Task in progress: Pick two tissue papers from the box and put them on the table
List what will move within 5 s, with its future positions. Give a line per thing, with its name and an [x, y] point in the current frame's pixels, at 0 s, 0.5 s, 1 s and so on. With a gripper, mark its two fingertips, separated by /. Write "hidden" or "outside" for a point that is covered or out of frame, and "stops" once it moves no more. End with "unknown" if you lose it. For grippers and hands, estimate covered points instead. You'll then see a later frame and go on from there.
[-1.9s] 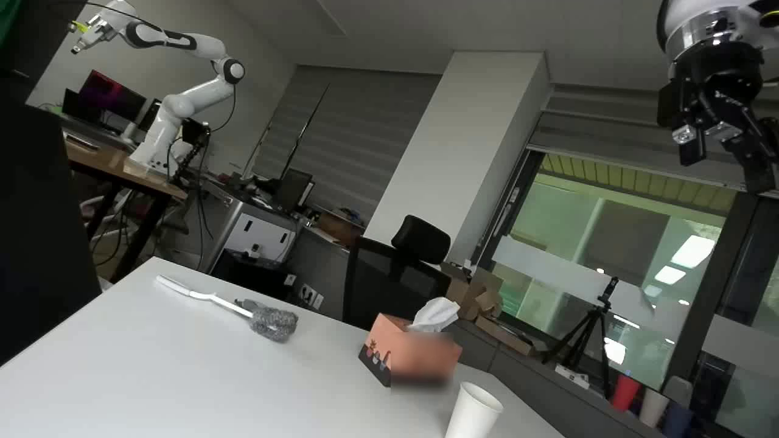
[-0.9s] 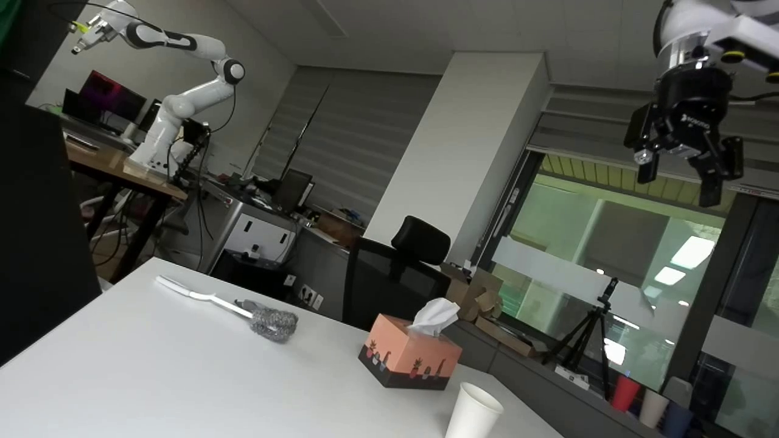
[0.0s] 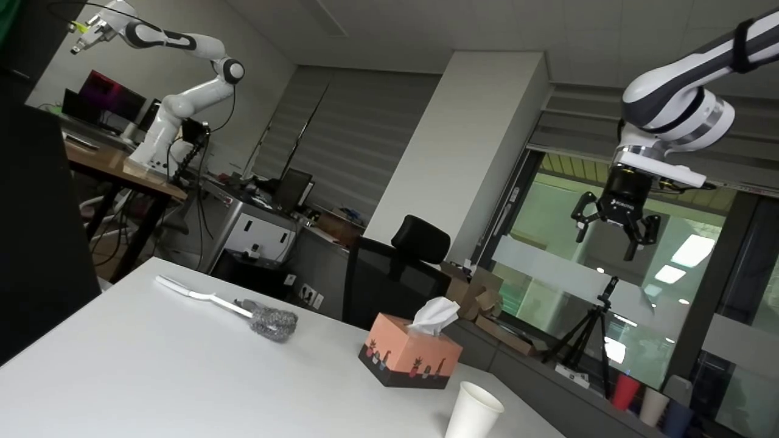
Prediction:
gripper: [625, 260]/[581, 243] [621, 258]/[578, 242] [610, 263]/[569, 246] [546, 287]/[512, 272] [500, 288]/[473, 271] [478, 299]/[453, 283] [477, 299]/[452, 283] [468, 310]/[442, 295] [449, 330]/[428, 318] [443, 316]/[437, 313] [453, 289]/[452, 289]

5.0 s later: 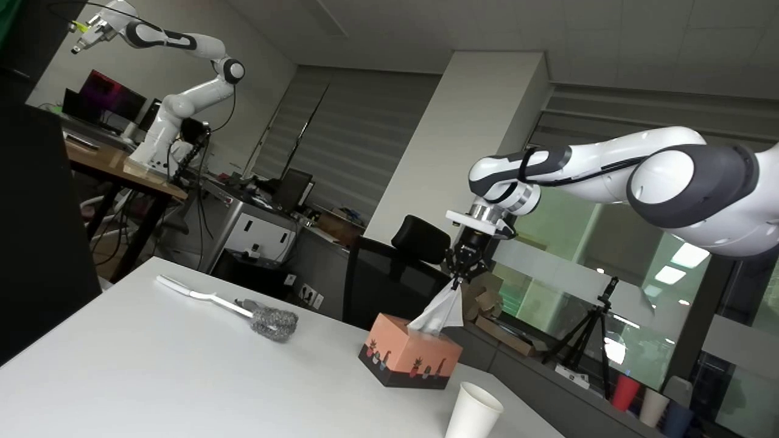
white tissue paper: [442, 310] [478, 304] [516, 328] [551, 400] [547, 424] [525, 432] stops
gripper: [453, 289]/[452, 289] [489, 265]/[489, 265] [537, 297]/[537, 296] [572, 385]/[572, 385] [559, 401]/[551, 402] [517, 349]/[494, 342] [462, 305]/[441, 287] [435, 299]/[414, 280] [445, 304]/[416, 287] [458, 305]/[426, 289] [457, 310]/[426, 294]

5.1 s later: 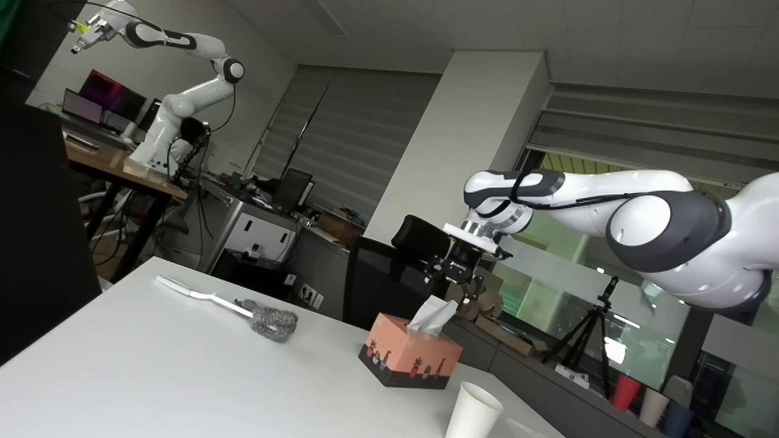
white tissue paper: [432, 315] [430, 314] [431, 311] [441, 304] [455, 301] [506, 315] [552, 370] [573, 411] [551, 415] [526, 416] [516, 425]
gripper: [456, 312]/[426, 295] [445, 317]/[424, 303] [444, 305]/[438, 301] [467, 283]/[467, 283] [484, 271]/[483, 271] [538, 278]/[538, 277] [575, 335]/[575, 335] [584, 379]/[584, 379] [548, 384]/[548, 384] [521, 366]/[511, 362] [505, 346]/[485, 332]

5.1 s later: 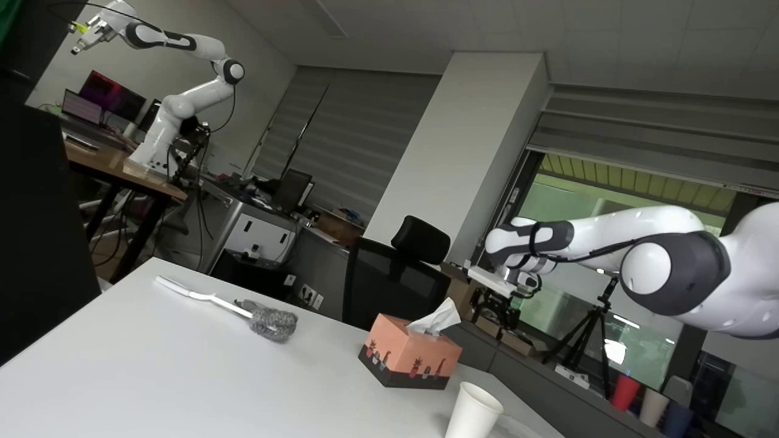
white tissue paper: [437, 318] [437, 318] [437, 318] [437, 318] [432, 319] [427, 321] [427, 317] [434, 308] [470, 331] [512, 362] [554, 393]
gripper: [498, 338]/[476, 323] [475, 312]/[449, 297] [473, 313]/[445, 299] [472, 320]/[443, 306] [444, 321]/[429, 310] [431, 315]/[429, 313] [434, 307]/[433, 307] [449, 285]/[449, 285] [497, 275]/[497, 275] [542, 309]/[541, 309] [562, 352]/[562, 352]

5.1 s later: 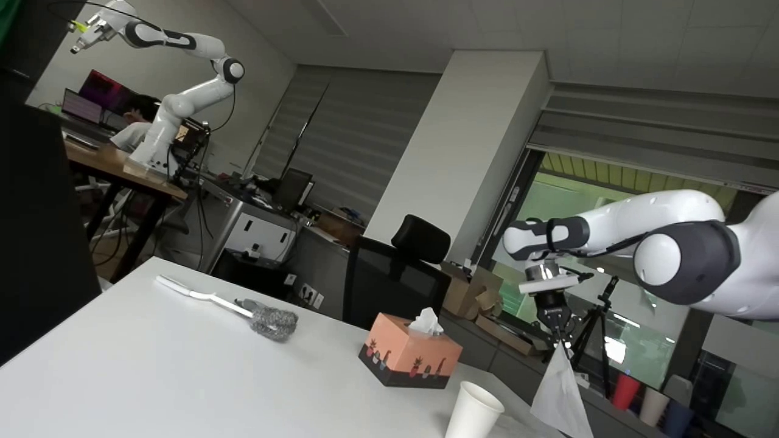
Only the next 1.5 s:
white tissue paper: [560, 397] [553, 418] [540, 429] [536, 433]
gripper: [566, 359]/[566, 359] [568, 409]/[567, 409] [533, 403]/[523, 401] [517, 363]/[494, 353]

